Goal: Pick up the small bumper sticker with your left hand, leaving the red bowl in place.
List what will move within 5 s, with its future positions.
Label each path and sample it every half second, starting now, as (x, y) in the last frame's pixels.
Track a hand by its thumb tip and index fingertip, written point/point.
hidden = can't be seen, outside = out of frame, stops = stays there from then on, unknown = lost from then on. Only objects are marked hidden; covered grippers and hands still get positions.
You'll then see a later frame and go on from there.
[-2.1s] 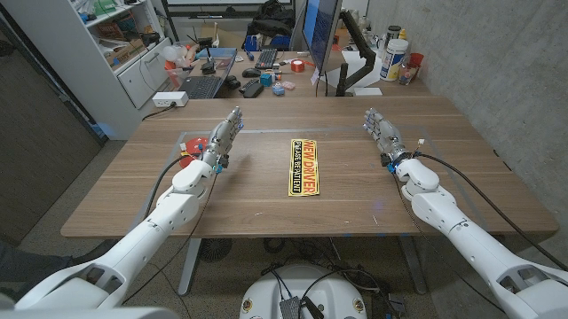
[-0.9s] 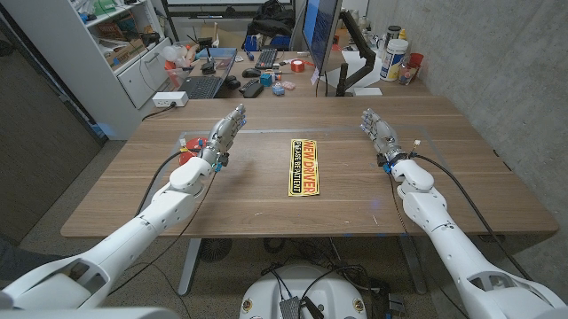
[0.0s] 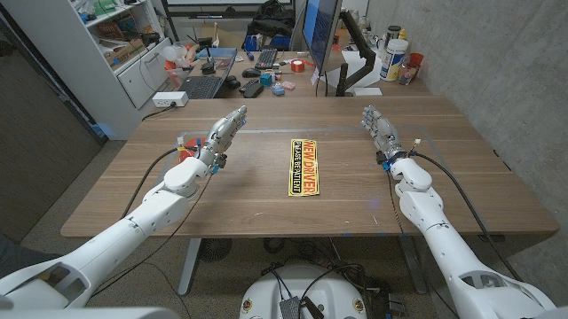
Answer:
left hand: (245, 112)/(245, 106) (246, 113)/(247, 108) (248, 112)/(248, 108) (252, 111)/(248, 106) (256, 113)/(251, 107) (260, 117)/(253, 108) (264, 119)/(256, 107) (267, 122)/(260, 108) (270, 127)/(263, 109) (271, 133)/(264, 108) (271, 139)/(267, 110)

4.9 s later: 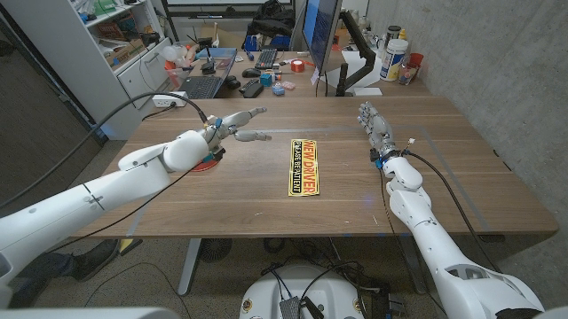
left hand: (271, 138)/(266, 110) (272, 140)/(271, 111) (276, 142)/(276, 113) (280, 145)/(283, 115) (284, 147)/(289, 118) (288, 149)/(293, 121) (290, 152)/(296, 125) (292, 155)/(298, 129) (295, 156)/(300, 132) (298, 158)/(303, 136) (299, 159)/(304, 139)

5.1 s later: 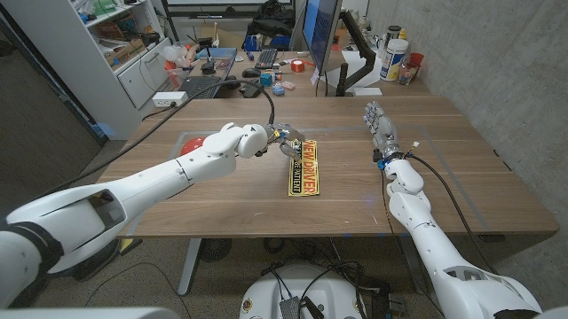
left hand: (299, 159)/(304, 140) (299, 160)/(304, 143) (299, 161)/(303, 144) (299, 162)/(303, 145) (300, 164)/(303, 147) (301, 164)/(304, 149) (302, 163)/(304, 152) (301, 162)/(303, 153) (299, 158)/(300, 153) stops

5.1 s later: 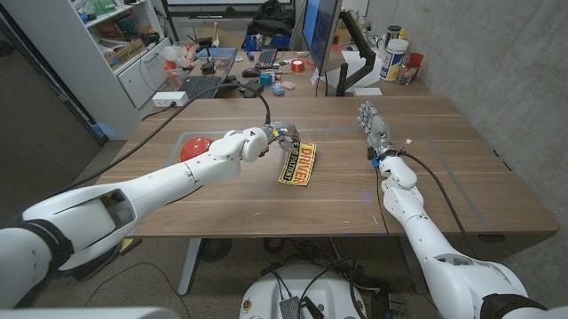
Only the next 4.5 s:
yellow bumper sticker: (299, 160) (298, 157) (297, 153) (296, 148) (297, 142) (298, 135) (298, 128) (296, 121) (296, 113) (296, 108)
left hand: (296, 153)/(298, 152) (296, 149)/(297, 147) (294, 144)/(296, 142) (293, 138)/(295, 136) (292, 132)/(295, 129) (292, 126)/(295, 122) (292, 120)/(295, 115) (291, 114)/(294, 109) (290, 106)/(294, 100) (291, 100)/(294, 94)

